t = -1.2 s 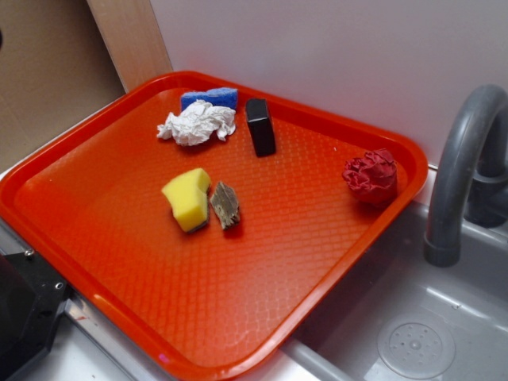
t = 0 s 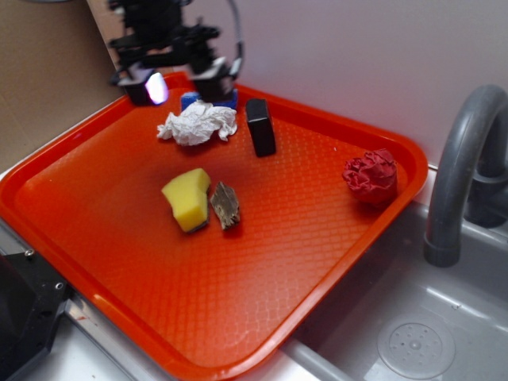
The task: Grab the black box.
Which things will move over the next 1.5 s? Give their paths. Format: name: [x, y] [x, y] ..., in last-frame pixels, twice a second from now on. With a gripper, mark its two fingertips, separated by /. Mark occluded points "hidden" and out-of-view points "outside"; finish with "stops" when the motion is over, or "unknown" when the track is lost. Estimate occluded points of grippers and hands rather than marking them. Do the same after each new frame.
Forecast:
robot's right gripper: [157, 102]/[210, 98] [205, 83]/[258, 71] [223, 108]/[277, 95] [257, 141]/[297, 133]

